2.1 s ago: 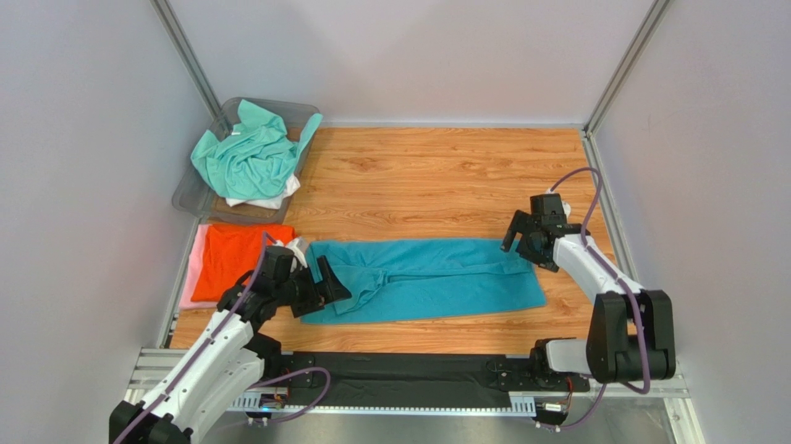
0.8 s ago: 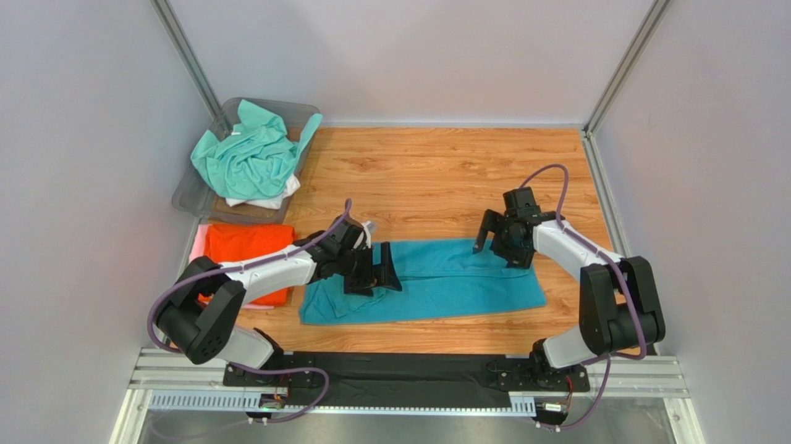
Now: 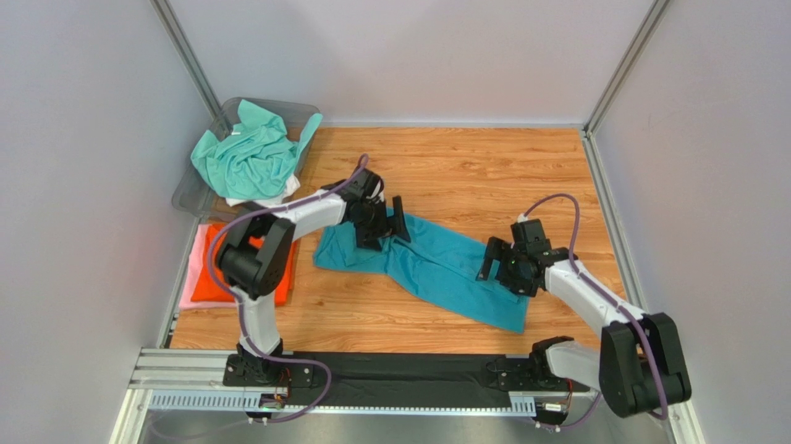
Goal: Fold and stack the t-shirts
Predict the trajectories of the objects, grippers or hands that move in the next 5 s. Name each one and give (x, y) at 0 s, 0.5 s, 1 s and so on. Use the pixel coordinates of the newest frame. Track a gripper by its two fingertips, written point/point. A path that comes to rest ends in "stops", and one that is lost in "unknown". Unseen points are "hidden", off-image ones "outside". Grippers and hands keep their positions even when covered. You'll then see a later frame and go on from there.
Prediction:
teal t-shirt: (424, 264) (433, 253) (433, 253) (433, 253) (433, 253) (433, 253) (433, 253) (428, 248) (416, 256) stops
robot's left gripper: (382, 248)/(409, 240) (391, 209)/(418, 205) (378, 203)/(406, 199) (369, 205)/(395, 200) (367, 204)/(393, 198) (366, 203)/(391, 196) (366, 203)/(391, 195) (368, 199)/(392, 191) (373, 193)/(396, 185) (367, 180)/(392, 172) (361, 238)/(386, 239)
robot's right gripper: (477, 278)/(509, 290) (448, 315)/(481, 312) (456, 319)/(475, 315) (484, 302)/(484, 302) (488, 300)/(488, 300) (472, 318)/(480, 312) (448, 315)/(468, 309) (476, 308)/(490, 310) (445, 334)/(457, 333) (419, 294)/(454, 288) (404, 227)/(437, 224)

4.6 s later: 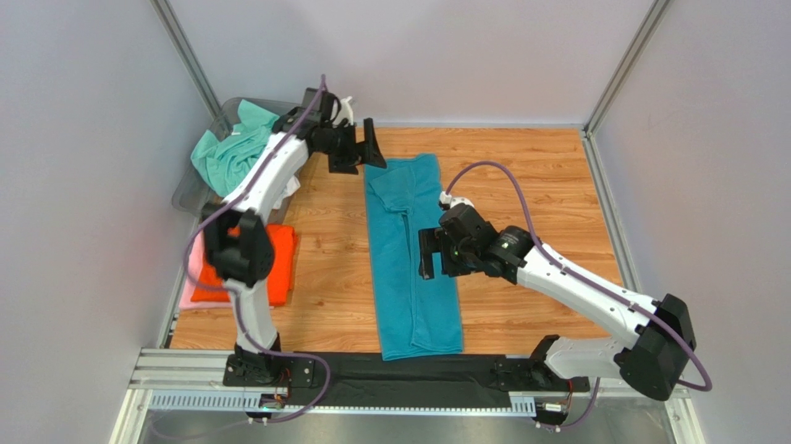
teal t-shirt: (413, 257) (413, 257) (409, 242) stops
robot's left gripper: (359, 172)/(386, 165) (364, 267)/(390, 268) (356, 292)/(382, 291) (358, 318)/(386, 318) (383, 329)/(397, 328) (392, 332)/(393, 332) (392, 332)/(392, 332) (392, 332)/(392, 332) (392, 333)/(392, 333) (388, 333)/(388, 333) (383, 335)/(383, 335)
robot's right gripper: (422, 271)/(457, 266) (396, 226)/(429, 222) (386, 204)/(418, 205) (394, 207)/(428, 208) (450, 284)/(486, 285) (441, 311)/(472, 308) (448, 328)/(472, 323) (453, 326)/(473, 322) (447, 322)/(466, 318) (456, 319)/(460, 318) (464, 325)/(465, 324)

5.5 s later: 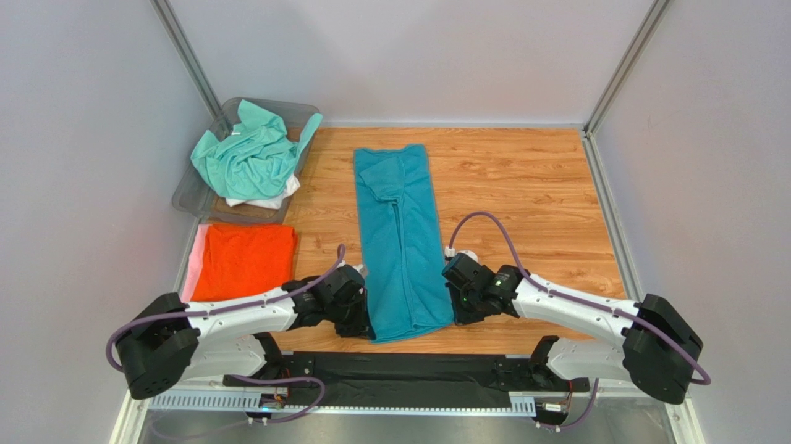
teal t-shirt: (402, 243) (399, 221) (398, 208) (396, 201) stops
robot's left gripper: (375, 336)/(375, 336) (384, 282)/(384, 282) (375, 228)/(375, 228) (371, 215)/(371, 215) (367, 213)/(367, 213) (348, 208)/(375, 199) (305, 254)/(335, 243) (293, 273)/(321, 258) (295, 275)/(323, 259) (312, 273)/(339, 259) (334, 266)/(357, 255)
robot's right gripper: (456, 321)/(456, 321) (435, 266)/(435, 266) (426, 213)/(426, 213) (427, 198)/(427, 198) (423, 198)/(423, 198) (416, 194)/(433, 193) (372, 229)/(399, 220) (351, 228)/(377, 219) (339, 202)/(366, 191) (369, 186)/(401, 176) (448, 218)/(483, 221)

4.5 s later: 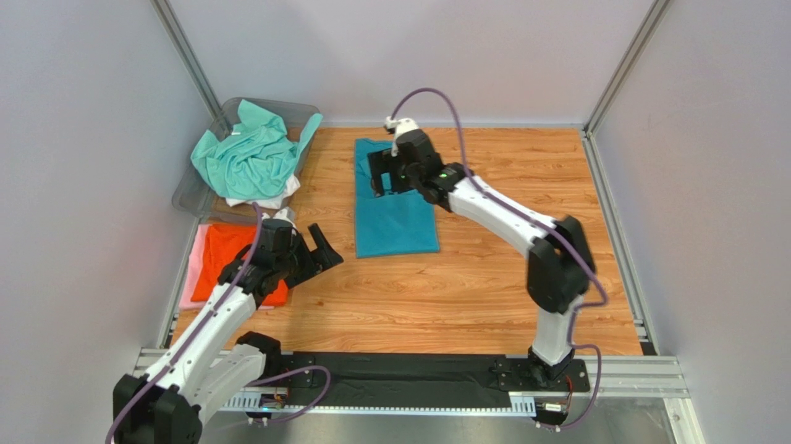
teal t-shirt: (395, 199) (395, 199) (395, 199) (395, 199) (395, 199) (395, 200) (395, 213) (406, 253) (402, 278) (406, 282) (414, 273)
robot's left gripper: (313, 273)/(341, 259) (336, 264)/(358, 254) (354, 259)/(362, 255) (360, 253)/(360, 253) (360, 253)/(360, 253) (359, 252)/(359, 252) (352, 265)/(352, 265) (343, 273)/(343, 273) (341, 272)/(341, 272) (355, 252)/(355, 252) (377, 229)/(377, 229)
robot's right gripper: (375, 183)/(407, 174) (449, 222)/(484, 225) (452, 227)/(487, 231) (450, 233)/(484, 237) (435, 242)/(453, 242) (434, 247)/(439, 247) (432, 268)/(432, 268) (431, 309)/(431, 309) (436, 321)/(436, 321) (445, 302)/(445, 302) (459, 279)/(459, 279)

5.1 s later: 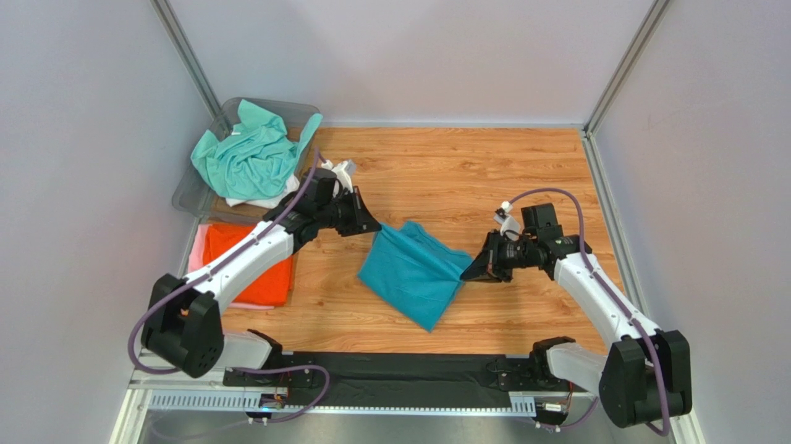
teal t-shirt: (415, 271) (427, 264) (435, 259) (435, 259) (435, 259) (436, 257) (435, 253) (433, 254) (430, 255) (431, 255) (415, 272)
robot's left gripper: (380, 226)/(380, 226) (409, 213)/(409, 213) (415, 214)/(420, 213) (397, 201)/(423, 199) (385, 243)/(410, 242) (394, 253)/(419, 251) (393, 260)/(417, 257) (388, 266)/(416, 269) (406, 235)/(434, 238) (406, 236)/(433, 236) (383, 262)/(411, 260)
robot's right gripper: (461, 277)/(461, 277) (473, 268)/(473, 268) (480, 263)/(486, 267) (467, 238)/(492, 252) (432, 249)/(458, 259) (437, 236)/(464, 248) (438, 229)/(466, 237) (446, 216)/(474, 220) (440, 240)/(464, 250) (446, 232)/(470, 245) (429, 241)/(454, 250)

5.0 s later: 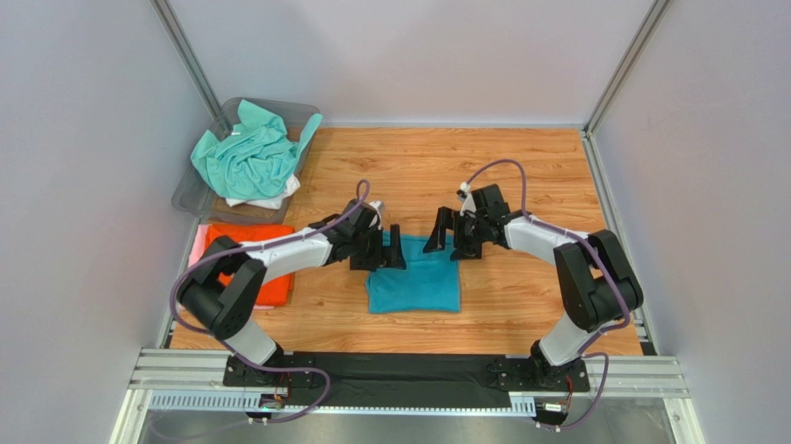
teal t-shirt: (414, 274) (399, 285) (399, 285) (400, 285) (402, 285) (403, 285) (349, 275) (301, 264) (276, 259) (266, 254) (256, 254)
robot's left gripper: (376, 267)/(405, 266) (339, 262)/(370, 260) (322, 283)/(354, 277) (342, 284)/(373, 279) (369, 282)/(384, 281) (372, 278)/(372, 278) (319, 264)/(319, 264) (281, 245)/(281, 245) (258, 240)/(258, 240) (247, 234)/(247, 234) (224, 244)/(224, 244)
robot's right gripper: (425, 249)/(451, 255) (440, 229)/(471, 230) (494, 243)/(528, 253) (491, 250)/(527, 257) (494, 249)/(530, 257) (497, 246)/(533, 256) stops

